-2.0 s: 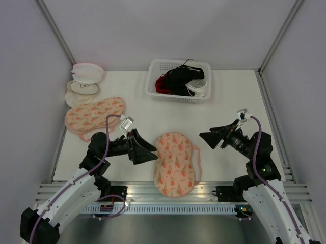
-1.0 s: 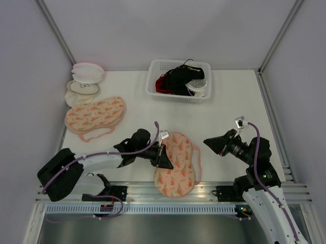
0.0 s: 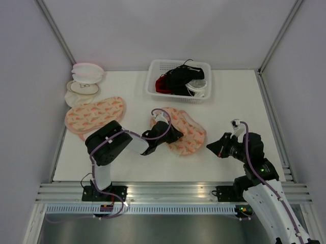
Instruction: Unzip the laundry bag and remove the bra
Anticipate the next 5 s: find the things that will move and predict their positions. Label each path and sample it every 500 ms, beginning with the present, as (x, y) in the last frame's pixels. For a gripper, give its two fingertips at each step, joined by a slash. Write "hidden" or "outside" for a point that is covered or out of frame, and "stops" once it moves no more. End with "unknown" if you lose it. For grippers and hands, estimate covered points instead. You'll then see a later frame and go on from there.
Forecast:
peach patterned laundry bag: (180, 131) (178, 125) (177, 125) (177, 125) (176, 125) (178, 125) (176, 126) (177, 127) (178, 127) (179, 127) (176, 127)
robot's left gripper: (183, 134)/(183, 134) (179, 127)/(184, 124) (169, 148)/(177, 144) (172, 145)/(179, 137) (178, 139)/(178, 139) (179, 137)/(179, 137) (179, 135)/(179, 135) (179, 137)/(179, 137) (180, 138)/(180, 138) (180, 138)/(180, 138) (174, 139)/(174, 139)
robot's right gripper: (207, 146)/(207, 146) (201, 143)/(212, 143) (197, 141)/(205, 144) (200, 137)/(209, 140) (200, 140)/(209, 142) (192, 151)/(199, 150) (179, 152)/(189, 149) (176, 150)/(185, 147) (180, 146)/(181, 146) (183, 147)/(183, 147) (192, 149)/(192, 149)

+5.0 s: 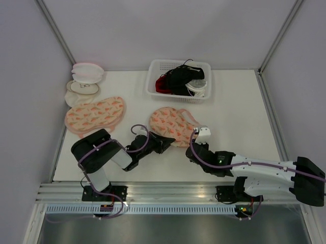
peach patterned laundry bag: (176, 127) (178, 128) (184, 128) (180, 127) (181, 128) (180, 129) (180, 130) (182, 128) (195, 124) (191, 125) (191, 131)
robot's left gripper: (175, 139)/(175, 139) (174, 140)/(174, 140) (173, 140)/(178, 133) (164, 159)/(173, 151) (166, 152)/(173, 144) (168, 152)/(173, 146) (171, 147)/(171, 147) (172, 144)/(172, 144) (177, 136)/(182, 133) (168, 152)/(177, 145) (165, 147)/(173, 139)
robot's right gripper: (192, 149)/(192, 149) (195, 149)/(195, 149) (186, 153)/(186, 153) (174, 153)/(174, 153) (173, 156)/(173, 156) (171, 156)/(171, 156) (174, 157)/(174, 157) (187, 151)/(187, 151) (194, 148)/(194, 148) (182, 150)/(182, 150) (170, 156)/(170, 156)

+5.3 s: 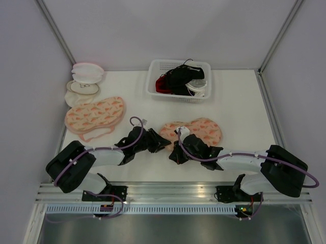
peach patterned laundry bag: (192, 135) (190, 134) (192, 133) (194, 136) (190, 140) (186, 143) (182, 138) (182, 130) (181, 127) (178, 128) (178, 128)
robot's left gripper: (169, 144)/(170, 142) (166, 140)/(166, 140) (168, 133)/(168, 133) (161, 134)/(170, 127) (169, 148)/(177, 140) (176, 144)/(176, 144) (172, 139)/(172, 138) (168, 129)/(168, 129) (165, 137)/(173, 128) (172, 150)/(181, 142) (178, 146)/(178, 146)
robot's right gripper: (170, 157)/(170, 157) (179, 152)/(179, 152) (194, 150)/(194, 150) (190, 148)/(190, 148) (175, 152)/(175, 152) (174, 154)/(174, 154) (181, 156)/(181, 156) (191, 158)/(191, 158) (188, 156)/(188, 156) (172, 159)/(172, 159) (174, 158)/(174, 158)

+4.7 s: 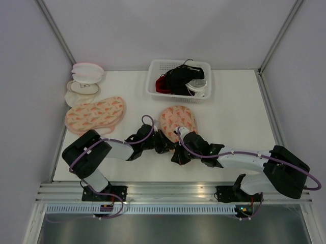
peach patterned laundry bag: (179, 129) (177, 128) (183, 126) (187, 125) (185, 127) (183, 128) (185, 129) (187, 129) stops
robot's left gripper: (177, 147)/(178, 146) (174, 142)/(174, 142) (178, 137)/(178, 137) (166, 142)/(177, 136) (161, 149)/(171, 141) (172, 146)/(173, 146) (173, 146)/(173, 145) (167, 151)/(175, 142) (157, 150)/(166, 143) (153, 152)/(161, 145) (148, 155)/(156, 148)
robot's right gripper: (172, 160)/(172, 160) (182, 157)/(182, 157) (194, 155)/(194, 155) (187, 154)/(187, 154) (172, 157)/(172, 157) (170, 157)/(170, 157) (184, 157)/(184, 157) (199, 154)/(199, 154) (204, 142)/(223, 143) (171, 136)/(189, 132) (161, 131)/(174, 128)

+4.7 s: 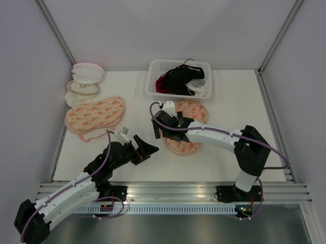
peach patterned laundry bag: (186, 128) (188, 128) (199, 127) (212, 129) (216, 134) stops
pink bra: hidden hidden hidden (197, 130) (199, 131) (199, 131) (199, 131) (198, 110) (192, 76) (181, 71) (175, 76)
robot's right gripper: (161, 131)/(177, 127) (170, 129)/(170, 129) (204, 120)/(204, 120) (241, 121)/(255, 130) (211, 124)/(228, 130) (205, 122)/(216, 127) (205, 127)/(205, 127) (203, 110)/(203, 110) (195, 69)/(195, 69) (180, 63)/(180, 63) (182, 80)/(184, 80)

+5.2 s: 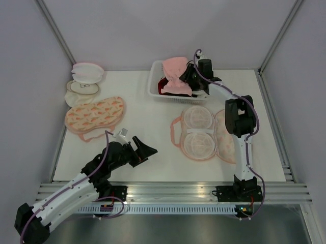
peach patterned laundry bag: (216, 134) (216, 134) (216, 134) (216, 134) (216, 134) (217, 134) (219, 131) (214, 131) (203, 138) (200, 140) (200, 140)
robot's left gripper: (148, 157)/(156, 150) (147, 157)/(155, 151) (147, 160)/(156, 153) (151, 160)/(158, 155) (152, 161)/(159, 156) (152, 162)/(159, 156) (151, 162)/(158, 157) (151, 161)/(157, 156) (150, 161)/(157, 155) (155, 154)/(163, 150) (173, 149)/(182, 144)
robot's right gripper: (181, 78)/(186, 79) (189, 58)/(201, 61) (246, 115)/(261, 125) (248, 132)/(262, 144) (248, 139)/(261, 150) (251, 139)/(251, 139) (249, 128)/(249, 128) (230, 115)/(230, 115) (189, 138)/(199, 138) (197, 121)/(212, 122) (210, 122)/(227, 125)

